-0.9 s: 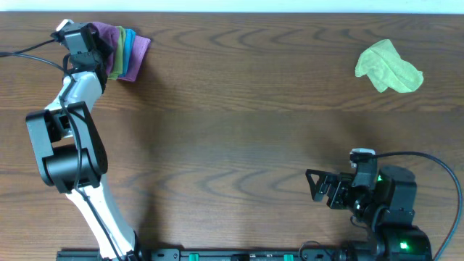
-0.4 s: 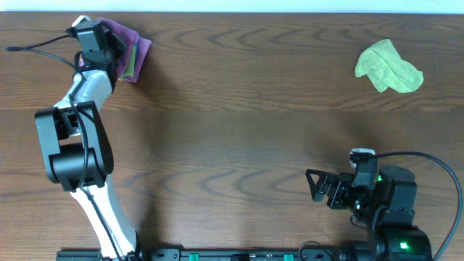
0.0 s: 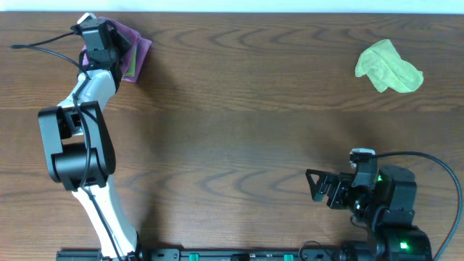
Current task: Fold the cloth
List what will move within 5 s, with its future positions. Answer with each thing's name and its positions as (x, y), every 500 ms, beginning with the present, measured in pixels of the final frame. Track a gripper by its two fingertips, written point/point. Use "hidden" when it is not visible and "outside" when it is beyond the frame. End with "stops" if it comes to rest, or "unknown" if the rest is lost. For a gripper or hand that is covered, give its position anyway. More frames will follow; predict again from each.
robot's left gripper: (111, 34)/(114, 31) (110, 32)/(113, 30) (92, 33)/(119, 17) (81, 57)/(114, 38) (52, 136)/(98, 120) (85, 171)/(124, 159) (106, 184)/(143, 179) (108, 188)/(144, 183) stops
robot's right gripper: (308, 172)/(338, 175) (308, 172)/(338, 175) (308, 172)/(338, 175) (308, 172)/(338, 175) (308, 172)/(338, 175) (308, 172)/(338, 175) (308, 172)/(338, 175) (308, 172)/(338, 175) (308, 172)/(338, 175) (308, 172)/(338, 174) (320, 169)/(357, 168)

